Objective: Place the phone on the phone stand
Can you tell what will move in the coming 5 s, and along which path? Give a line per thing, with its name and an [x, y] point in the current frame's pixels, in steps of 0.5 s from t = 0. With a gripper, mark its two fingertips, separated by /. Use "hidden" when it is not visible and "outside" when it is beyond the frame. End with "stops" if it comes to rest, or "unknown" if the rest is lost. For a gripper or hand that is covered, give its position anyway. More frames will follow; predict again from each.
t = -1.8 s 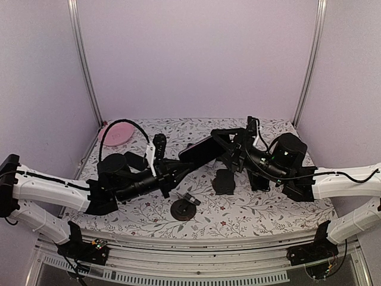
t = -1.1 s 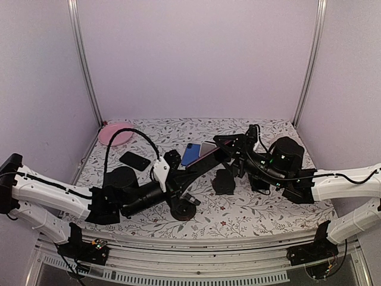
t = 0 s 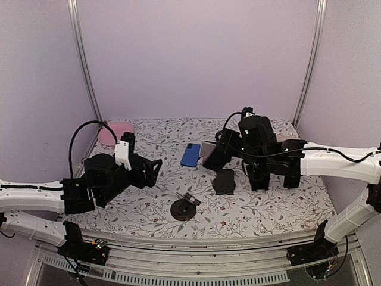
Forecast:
black phone: [220, 155] [222, 160] [223, 164] [224, 165] stops
robot's left gripper: [139, 156]/[161, 162] [125, 165]/[147, 168] [122, 168]/[144, 171] [122, 171]/[143, 173] [121, 173]/[141, 175] [121, 175]/[142, 177] [122, 176]/[142, 178] [123, 177]/[143, 179] [125, 179]/[145, 181] [128, 180]/[148, 183] [135, 185]/[155, 189]
robot's right gripper: [217, 135]/[235, 141] [215, 148]/[234, 149] [214, 156]/[233, 155] [215, 159]/[234, 158] [216, 163]/[235, 162] [216, 164]/[235, 163] [213, 164]/[238, 163] [213, 160]/[238, 159] [212, 155]/[237, 155] [211, 151]/[237, 151] [213, 147]/[239, 147]

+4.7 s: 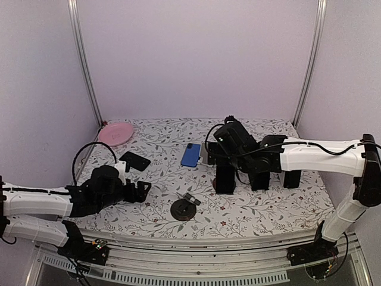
dark phone stand with round base: [185, 207] [185, 207] [185, 207] [185, 207] [185, 207] [187, 206] [190, 205] [187, 202] [189, 198] stops
robot's left gripper: [131, 182]/[150, 185] [139, 186]/[158, 190] [154, 182]/[172, 186] [161, 182]/[179, 185] [170, 196]/[185, 196] [172, 197]/[187, 196] [180, 198]/[186, 197] [184, 191]/[184, 191] [189, 186]/[189, 186] [192, 182]/[192, 182] [178, 176]/[188, 178]
robot's right gripper: [210, 150]/[236, 150] [216, 145]/[242, 146] [218, 147]/[243, 149] [220, 146]/[244, 149] [219, 146]/[243, 148] [218, 146]/[242, 148] [217, 147]/[241, 149] [215, 149]/[239, 151] [205, 153]/[229, 151] [198, 158]/[217, 149] [199, 162]/[218, 152]

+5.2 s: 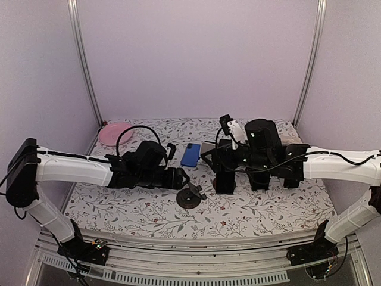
dark phone stand with round base: [190, 195] [190, 195] [186, 191] [182, 186] [181, 190] [183, 197] [186, 196] stops
robot's left gripper: [174, 179]/[189, 180] [180, 183]/[195, 180] [191, 183]/[192, 183] [182, 170]/[182, 170] [184, 183]/[184, 183] [187, 191]/[187, 191] [191, 189]/[191, 189] [190, 185]/[191, 188] [181, 177]/[187, 188] [168, 165]/[179, 177] [161, 178]/[169, 184]
robot's right gripper: [202, 156]/[223, 148] [210, 148]/[231, 144] [211, 148]/[232, 146] [210, 150]/[231, 147] [207, 158]/[228, 154] [207, 160]/[228, 156] [207, 160]/[228, 156] [207, 162]/[228, 158] [207, 163]/[228, 158] [203, 170]/[223, 164] [192, 193]/[211, 183]

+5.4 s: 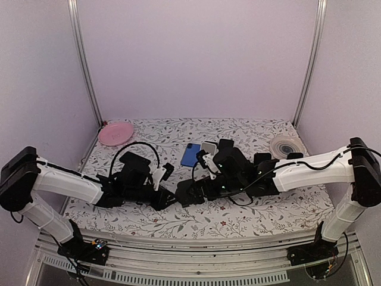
robot's left gripper: [175, 197]/[178, 199] [180, 196]/[180, 196] [180, 192]/[180, 192] [179, 187]/[179, 187] [179, 187]/[179, 187] [177, 183]/[178, 184] [164, 151]/[173, 154] [174, 149]/[186, 152] [182, 155]/[195, 159] [183, 154]/[199, 160] [179, 153]/[197, 159]
robot's right gripper: [187, 192]/[207, 183] [190, 181]/[212, 173] [191, 180]/[213, 172] [192, 178]/[214, 170] [192, 178]/[214, 170] [192, 177]/[215, 169] [196, 167]/[220, 160] [203, 164]/[226, 159] [207, 163]/[230, 158] stops

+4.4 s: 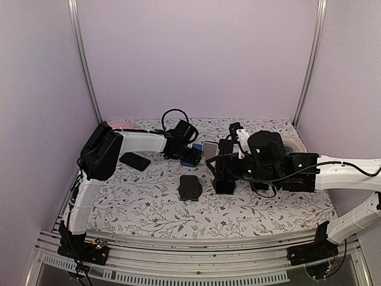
blue phone: [192, 155] [187, 155] [182, 155] [177, 155] [174, 156] [173, 156] [173, 156] [173, 156] [173, 157] [174, 157] [169, 162]
robot's left gripper: [183, 154]/[199, 160] [180, 153]/[197, 159] [177, 156]/[190, 160] [164, 161]/[176, 165] [156, 158]/[173, 164] [163, 154]/[179, 161] [166, 155]/[177, 158] [162, 160]/[177, 166] [163, 157]/[180, 164] [166, 157]/[179, 163] [161, 161]/[174, 167]
robot's right gripper: [207, 163]/[230, 158] [207, 163]/[230, 159] [207, 163]/[230, 159] [207, 164]/[230, 159] [205, 167]/[228, 162] [205, 167]/[228, 162] [204, 168]/[227, 163] stops

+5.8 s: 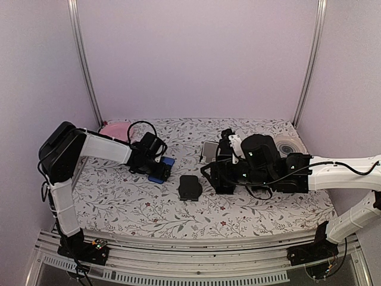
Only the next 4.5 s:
blue phone: [161, 170] [161, 170] [160, 170] [160, 170] [159, 171] [157, 174] [157, 176] [156, 176] [157, 171] [162, 161]
robot's left gripper: [151, 169]/[169, 176] [153, 167]/[171, 174] [154, 166]/[170, 171] [155, 166]/[169, 170] [154, 168]/[167, 172] [153, 170]/[166, 174] [152, 171]/[165, 175] [151, 171]/[164, 175] [153, 166]/[166, 170] [158, 155]/[171, 162]
robot's right gripper: [201, 170]/[224, 165] [201, 170]/[224, 165] [201, 171]/[223, 165] [201, 171]/[223, 165] [201, 171]/[223, 165] [201, 171]/[223, 165] [200, 172]/[223, 166] [199, 173]/[222, 167] [193, 165]/[214, 161] [183, 148]/[199, 149]

